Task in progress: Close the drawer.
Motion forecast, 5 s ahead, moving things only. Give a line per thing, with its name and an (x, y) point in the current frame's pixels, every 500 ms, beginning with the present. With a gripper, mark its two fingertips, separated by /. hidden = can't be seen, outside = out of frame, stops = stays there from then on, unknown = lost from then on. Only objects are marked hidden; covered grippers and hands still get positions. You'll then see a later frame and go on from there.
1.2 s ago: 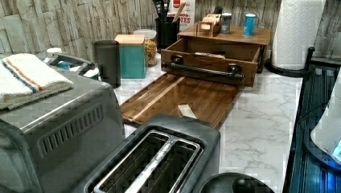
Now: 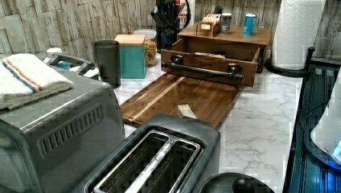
wooden drawer with black handle: (209, 63) (209, 63) (209, 63) (209, 63) (211, 62) (215, 57) (219, 54) stops
robot gripper: (166, 47)/(168, 46) (175, 61)/(177, 59) (184, 74)/(186, 72) (194, 87)/(196, 85) (199, 82)/(202, 81) (204, 73)/(206, 72) (204, 71)/(206, 69) (209, 66)/(211, 64) (210, 64)/(212, 63) stops

